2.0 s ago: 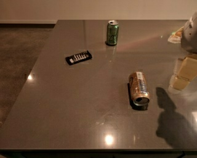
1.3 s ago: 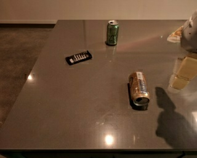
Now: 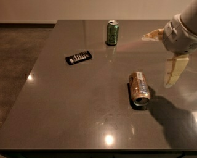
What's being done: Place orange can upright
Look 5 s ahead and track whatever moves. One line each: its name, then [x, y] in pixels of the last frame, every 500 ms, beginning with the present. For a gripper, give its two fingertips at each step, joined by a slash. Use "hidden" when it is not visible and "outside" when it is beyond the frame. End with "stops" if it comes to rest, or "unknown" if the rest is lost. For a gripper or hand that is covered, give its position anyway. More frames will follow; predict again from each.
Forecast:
robot gripper: [143, 39]/[167, 86] [135, 47]/[168, 88] [127, 55]/[169, 90] [120, 63]/[170, 92] [117, 71]/[167, 93] [116, 74]/[167, 92] [116, 79]/[168, 91] [118, 84]/[170, 93] [119, 88]/[167, 96] [120, 92]/[164, 99] [127, 98]/[152, 101]

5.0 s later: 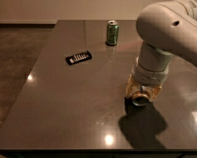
orange can: [140, 89] [139, 87] [139, 83] [134, 78] [127, 73] [125, 75] [123, 79] [119, 82] [114, 86] [109, 89] [105, 91]
robot gripper: [127, 98]/[152, 101] [126, 95]/[150, 99] [125, 88]/[149, 96] [119, 78]/[141, 92] [112, 65]/[132, 84] [111, 64]/[124, 85] [111, 65]/[118, 86] [108, 67]/[114, 88] [105, 70]/[110, 90] [102, 72]/[106, 92] [99, 74]/[102, 94]

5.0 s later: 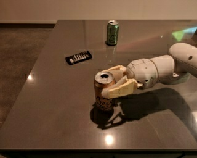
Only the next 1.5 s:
orange can: [105, 91] [102, 93] [101, 94] [101, 95]
robot gripper: [99, 74]/[102, 94] [96, 76]/[101, 97] [94, 74]/[106, 103] [94, 69]/[115, 111]

